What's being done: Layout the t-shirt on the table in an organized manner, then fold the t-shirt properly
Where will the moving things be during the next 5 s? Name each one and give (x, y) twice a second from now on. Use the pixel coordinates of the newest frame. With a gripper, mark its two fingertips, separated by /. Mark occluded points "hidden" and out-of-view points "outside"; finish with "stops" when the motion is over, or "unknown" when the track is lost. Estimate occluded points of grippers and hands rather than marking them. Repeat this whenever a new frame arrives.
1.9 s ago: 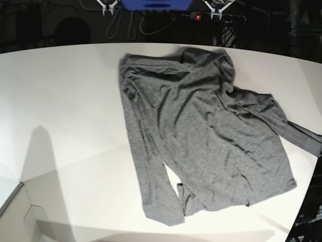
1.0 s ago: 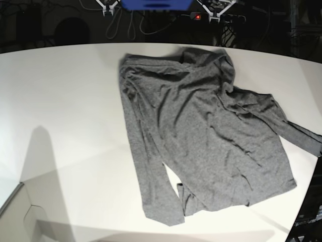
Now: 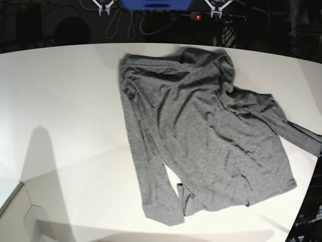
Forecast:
grey long-sleeved t-shirt: (205, 134) (205, 134) (205, 134) (205, 134) (205, 134) (205, 134) (205, 134) (205, 134) (188, 133) (171, 138) (158, 140)
robot's left gripper: outside outside (235, 1)/(235, 1) (233, 5)/(233, 5) (243, 38)/(243, 38) (250, 59)/(236, 56) (259, 68)/(241, 67) (259, 68)/(241, 66) (261, 66)/(244, 65) (262, 64)/(245, 63) (306, 86)/(290, 88)
robot's right gripper: outside outside outside outside (89, 41)/(89, 41) (130, 57)/(113, 61) (136, 62)/(120, 66) (124, 69)/(122, 70) (80, 91)/(79, 91) (50, 123)/(49, 122) (35, 132)/(33, 131)

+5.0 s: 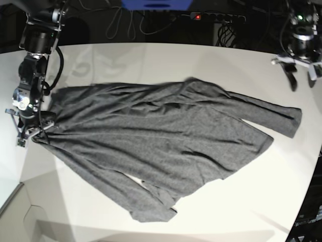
grey long-sleeved t-shirt: (158, 140) (155, 139) (155, 139) (155, 139) (155, 139) (157, 138) (157, 138) (156, 137) (155, 137) (154, 136) (151, 134)
robot's left gripper: (306, 86)/(290, 88) (318, 95)/(305, 101) (304, 111)/(292, 117) (301, 110)/(293, 114) (301, 114)/(300, 114) outside outside (318, 112)/(318, 113) (306, 121)/(306, 121) (307, 118)/(306, 118) (314, 126)/(313, 127)
robot's right gripper: (35, 132)/(33, 131) (33, 127)/(23, 122) (48, 100)/(35, 92) (52, 94)/(38, 87) (53, 91)/(39, 84) (57, 95)/(43, 89) (66, 97)/(52, 92) (72, 91)/(57, 86) (79, 85)/(64, 81) (72, 83)/(71, 82) (66, 73)/(65, 73)

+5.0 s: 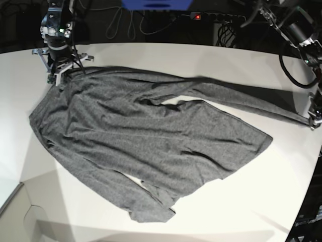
robot's left gripper: (314, 126)/(313, 127) (310, 140)/(309, 140) (308, 154)/(308, 155) (321, 115)/(320, 116) (300, 123)/(300, 124) (284, 121)/(283, 125) (281, 138)/(277, 146) (274, 140)/(269, 148) (269, 144)/(263, 152) (270, 138)/(270, 139) (284, 128)/(284, 128)
robot's right gripper: (66, 73)/(65, 73) (63, 70)/(62, 70) (63, 70)/(62, 69) (62, 73)/(60, 73) (59, 76)/(57, 76) (57, 76)/(55, 76) (56, 76)/(55, 76) (56, 77)/(55, 77) (56, 77)/(55, 77) (56, 77)/(55, 77) (53, 77)/(52, 77)

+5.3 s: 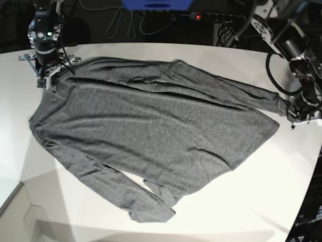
grey long-sleeved t-shirt: (147, 128) (145, 126) (142, 124) (142, 124) (142, 124) (142, 124) (142, 124) (141, 124) (137, 123) (136, 121) (135, 119)
robot's left gripper: (290, 122)/(290, 122) (291, 124)/(291, 124) (293, 126)/(293, 126) (260, 176)/(249, 187) (191, 192)/(173, 190) (199, 182)/(181, 180) (200, 173)/(187, 171) (184, 186)/(183, 186) (169, 156)/(168, 155) (161, 137)/(155, 131) (216, 161)/(204, 156)
robot's right gripper: (53, 77)/(52, 77) (49, 74)/(47, 74) (40, 72)/(39, 72) (44, 67)/(33, 65) (25, 69)/(15, 66) stops

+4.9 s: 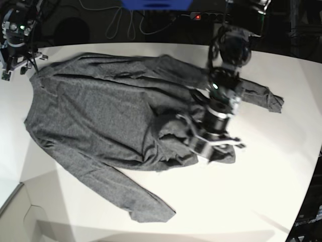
grey long-sleeved t-shirt: (135, 119) (135, 119) (135, 119) (136, 118) (136, 115) (136, 114) (136, 114) (136, 114) (136, 114) (135, 114) (132, 113)
robot's left gripper: (200, 160)/(188, 153) (233, 145)/(222, 145) (228, 145)/(220, 145) (238, 135)/(237, 135) (256, 117)/(255, 117) (261, 109)/(247, 111) (231, 156)/(215, 158) (199, 156)/(185, 159) (196, 156)/(185, 158) (191, 169)/(190, 169) (125, 156)/(124, 156)
robot's right gripper: (24, 71)/(14, 68) (24, 71)/(13, 68) (24, 72)/(13, 69) (23, 78)/(13, 74) (24, 81)/(14, 77) (27, 82)/(16, 79) (26, 82)/(15, 79) (27, 79)/(16, 76) stops

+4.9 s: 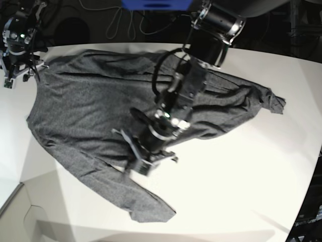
grey long-sleeved t-shirt: (133, 113) (131, 111) (131, 111) (131, 111) (131, 111) (132, 112) (136, 115) (140, 118) (144, 121) (146, 123) (147, 123)
robot's left gripper: (133, 165)/(132, 165) (109, 124)/(107, 121) (128, 145)/(118, 134) (140, 152)/(129, 143) (140, 146)/(134, 140) (132, 156)/(131, 155) (198, 191)/(197, 191) (214, 213)/(213, 212) (243, 213)/(242, 213) (236, 209)/(235, 209) (232, 219)/(231, 219)

